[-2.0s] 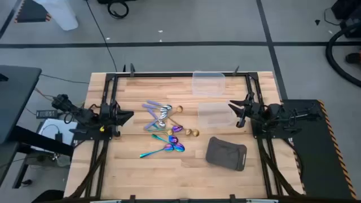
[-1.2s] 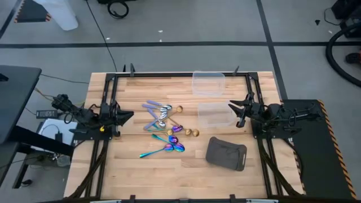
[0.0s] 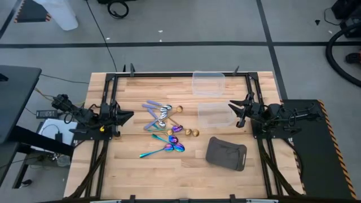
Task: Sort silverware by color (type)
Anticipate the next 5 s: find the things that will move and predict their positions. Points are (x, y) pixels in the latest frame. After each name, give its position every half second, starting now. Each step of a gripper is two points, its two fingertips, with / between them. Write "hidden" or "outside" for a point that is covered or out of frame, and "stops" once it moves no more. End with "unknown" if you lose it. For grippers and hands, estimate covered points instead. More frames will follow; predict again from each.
robot's left gripper: (133, 112)/(133, 113) (132, 111)/(132, 112) (130, 112)/(130, 114) (140, 108)/(140, 110) (143, 105)/(144, 110) (142, 103)/(144, 108) (144, 105)/(146, 109) (145, 109)/(147, 113) (150, 117)/(151, 122) (150, 131)/(150, 136) (150, 134)/(151, 139)
robot's right gripper: (228, 104)/(229, 100) (229, 102)/(230, 99) (237, 93)/(238, 91) (225, 97)/(226, 95) (196, 104)/(197, 101) (178, 116)/(179, 113) (177, 131)/(176, 125) (175, 141)/(173, 134) (179, 143)/(176, 136) (179, 142)/(175, 137) (176, 141)/(174, 140)

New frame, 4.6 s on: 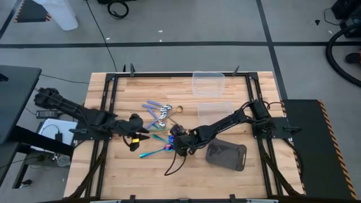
iridescent spoon: (166, 134) (166, 134) (167, 135) (167, 133) (166, 131) (165, 128) (167, 123) (169, 118) (171, 113) (174, 106) (177, 99)
robot's left gripper: (149, 133)/(150, 138) (151, 135)/(152, 140) (157, 133)/(157, 138) (161, 128)/(161, 137) (162, 127)/(162, 136) (161, 127)/(161, 132) (160, 127)/(160, 128) (159, 125)/(159, 126) (161, 116)/(161, 117) (175, 115)/(175, 115) (178, 113)/(178, 114)
robot's right gripper: (178, 142)/(174, 138) (176, 141)/(175, 140) (176, 144)/(176, 144) (178, 140)/(178, 140) (177, 137)/(176, 137) (177, 138)/(177, 138) (179, 134)/(178, 131) (183, 128)/(181, 117) (185, 117)/(185, 107) (182, 110)/(180, 104) (179, 104)/(176, 101)

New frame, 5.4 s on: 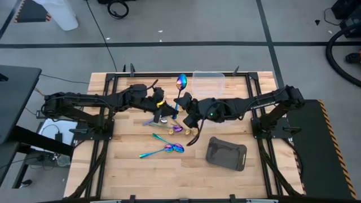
iridescent spoon: (179, 93) (180, 97) (181, 100) (189, 99) hidden hidden hidden (217, 112) (218, 112) (216, 114) (214, 115)
robot's left gripper: (178, 113)/(178, 113) (179, 109)/(179, 111) (178, 107)/(177, 113) (167, 106)/(168, 113) (164, 107)/(166, 114) (169, 105)/(170, 112) (168, 108)/(169, 115) (167, 109)/(168, 116) (166, 109)/(167, 117) (163, 112)/(164, 119) (155, 116)/(156, 123)
robot's right gripper: (176, 101)/(174, 99) (176, 100)/(176, 100) (178, 104)/(177, 103) (184, 100)/(184, 100) (195, 100)/(195, 99) (205, 108)/(205, 107) (208, 111)/(208, 111) (212, 112)/(212, 112) (213, 112)/(213, 111) stops

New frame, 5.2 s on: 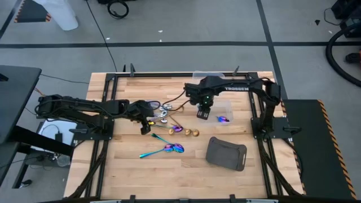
iridescent spoon: (159, 151) (159, 151) (159, 151) (159, 151) (159, 151) (159, 151) (161, 149) (163, 145) (166, 140) (174, 127) (181, 118)
iridescent spoon: (170, 143) (170, 143) (170, 143) (170, 143) (170, 143) (170, 143) (171, 141) (172, 138) (173, 136) hidden (173, 136)
robot's left gripper: (154, 116)/(156, 123) (157, 122)/(158, 128) (156, 137)/(157, 144) (155, 146)/(156, 153) (152, 150)/(154, 157) (151, 152)/(152, 155) (152, 150)/(152, 152) (155, 143)/(156, 144) (162, 139)/(162, 140) (169, 124)/(169, 125) (174, 122)/(175, 123)
robot's right gripper: (204, 111)/(205, 108) (186, 119)/(187, 115) (181, 126)/(181, 122) (180, 130)/(180, 126) (180, 130)/(180, 126) (181, 132)/(180, 128) (180, 134)/(180, 129) (180, 137)/(180, 132) (176, 138)/(176, 134) (179, 125)/(178, 120) (184, 124)/(183, 120)

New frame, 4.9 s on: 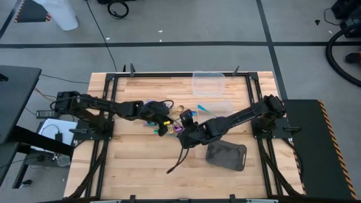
iridescent spoon: (180, 118) (185, 113) (186, 112) (186, 115) hidden hidden hidden hidden (215, 113) stops
robot's left gripper: (173, 122)/(174, 123) (177, 120)/(177, 121) (178, 120)/(179, 121) (179, 118)/(180, 120) (174, 121)/(175, 126) (171, 123)/(172, 129) (171, 131)/(172, 137) (172, 137)/(172, 144) (174, 139)/(174, 146) (172, 134)/(172, 141) (166, 129)/(165, 135)
robot's right gripper: (184, 125)/(182, 121) (182, 120)/(180, 117) (180, 117)/(179, 115) (180, 117)/(180, 117) (186, 120)/(186, 119) (198, 114)/(198, 114) (203, 105)/(203, 105) (209, 107)/(209, 107) (212, 111)/(212, 111) stops

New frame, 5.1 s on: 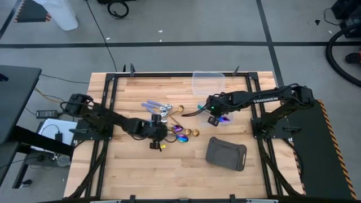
silver spoon with lavender handle: (156, 118) (156, 118) (156, 118) (157, 117) (162, 114) (170, 109) (177, 104) (181, 99) (181, 97) stops
robot's left gripper: (165, 127)/(164, 133) (158, 115)/(159, 120) (154, 117)/(156, 122) (154, 119)/(154, 121) (154, 116)/(154, 118) (168, 106)/(168, 108) (176, 108)/(177, 109) (182, 99)/(182, 99) stops
robot's right gripper: (212, 112)/(213, 110) (211, 112)/(212, 110) (208, 111)/(209, 108) (206, 114)/(207, 111) (203, 117)/(204, 114) (201, 114)/(201, 111) (192, 112)/(191, 109) (184, 116)/(183, 115) (180, 110)/(178, 110) (178, 107)/(176, 107) (176, 108)/(175, 108)

